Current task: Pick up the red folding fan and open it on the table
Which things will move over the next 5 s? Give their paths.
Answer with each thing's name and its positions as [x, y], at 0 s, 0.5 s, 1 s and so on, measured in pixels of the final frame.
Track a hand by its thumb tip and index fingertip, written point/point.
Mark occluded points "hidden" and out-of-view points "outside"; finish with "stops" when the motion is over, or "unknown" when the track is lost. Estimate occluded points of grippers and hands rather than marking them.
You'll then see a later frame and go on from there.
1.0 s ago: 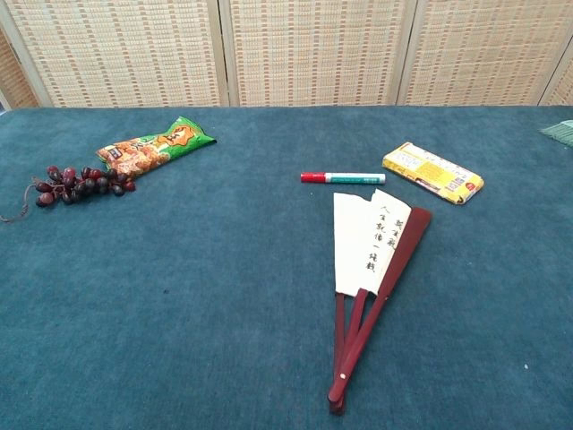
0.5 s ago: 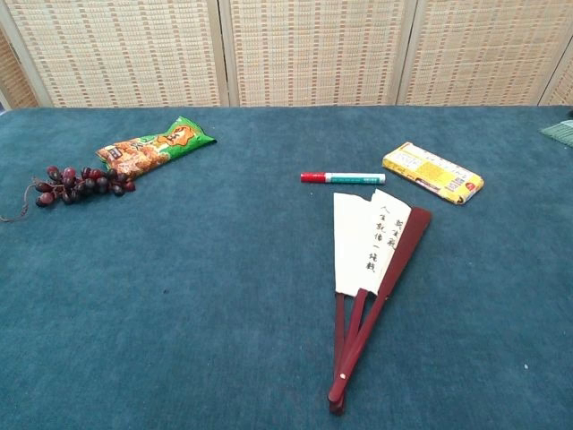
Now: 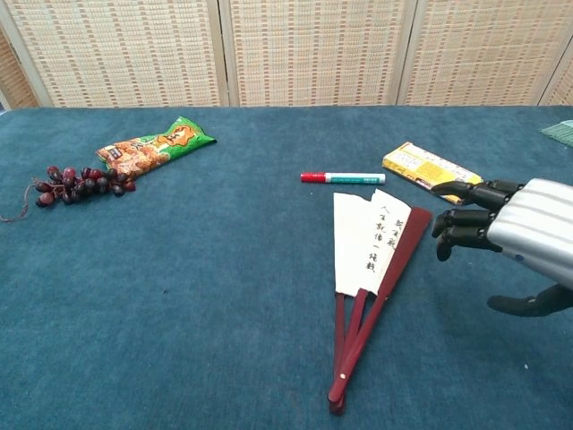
red and white folding fan: [371, 273] [371, 273] [371, 273] [361, 269] [351, 256] [303, 117] [220, 81] [190, 89] [177, 86] [166, 93] [160, 95]
left robot hand: outside outside outside outside outside [0, 175]/[5, 137] [118, 188]/[148, 151] [153, 155]/[171, 133] [174, 162]/[188, 139] [186, 153]/[188, 139] [173, 141]/[168, 134]
right robot hand: [488, 302]/[442, 260] [426, 283]/[401, 257] [402, 278]/[389, 263] [388, 265]/[383, 256] [379, 227]/[374, 215] [348, 96]/[337, 68] [263, 54]/[256, 24] [225, 62]/[226, 30] [214, 64]/[219, 34] [207, 71]/[212, 43] [206, 78]/[212, 50]

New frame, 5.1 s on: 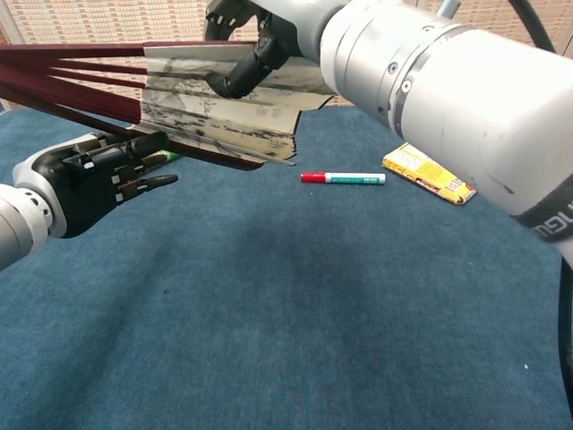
red and white folding fan: [159, 95] [184, 90] [190, 86] [210, 86] [231, 89] [240, 96] [250, 106] [260, 169] [241, 213] [228, 260] [203, 267]
left robot hand: [167, 139]/[161, 133] [154, 132]/[148, 128] [144, 128]/[138, 125] [114, 140]/[107, 128] [76, 102]/[69, 90] [59, 77]/[49, 67] [69, 100]/[56, 85] [93, 193]/[89, 146] [91, 252]/[112, 168] [75, 285]/[122, 200] [35, 294]/[100, 219]
right robot hand: [206, 79]/[213, 51] [212, 82]/[219, 52] [225, 73]/[231, 43] [251, 47]/[257, 16] [275, 45]/[276, 11] [270, 35]/[268, 8] [264, 68]/[260, 44] [310, 161]/[263, 109] [397, 213]/[277, 128] [516, 261]/[375, 180] [571, 211]/[447, 148]

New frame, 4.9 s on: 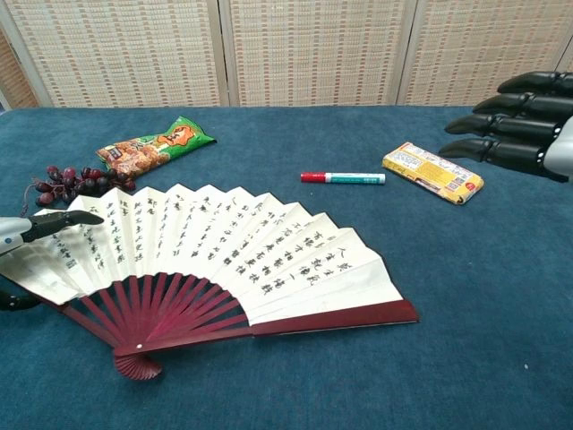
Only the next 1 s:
left robot hand: [40, 299]/[104, 220] [13, 273]/[86, 212] [0, 273]/[44, 215]
right robot hand: [571, 215]/[439, 153] [571, 197]/[479, 128] [571, 193]/[493, 124]

